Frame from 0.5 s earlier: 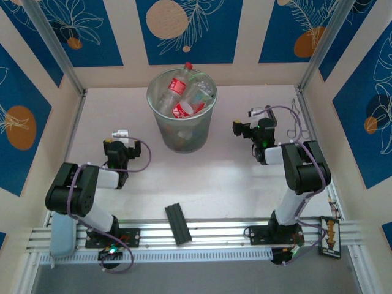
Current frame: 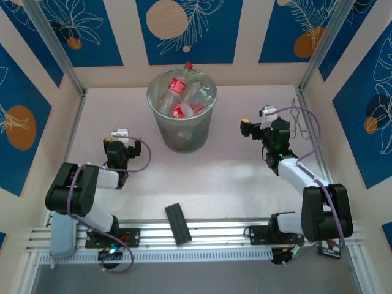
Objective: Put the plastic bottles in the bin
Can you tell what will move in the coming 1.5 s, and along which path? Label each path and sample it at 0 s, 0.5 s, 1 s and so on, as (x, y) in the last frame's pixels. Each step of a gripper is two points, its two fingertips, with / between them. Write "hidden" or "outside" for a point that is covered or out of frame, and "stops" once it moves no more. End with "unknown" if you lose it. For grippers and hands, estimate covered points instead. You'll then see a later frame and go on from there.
robot's right gripper: (246, 120)/(268, 117) (250, 140)/(270, 140) stops

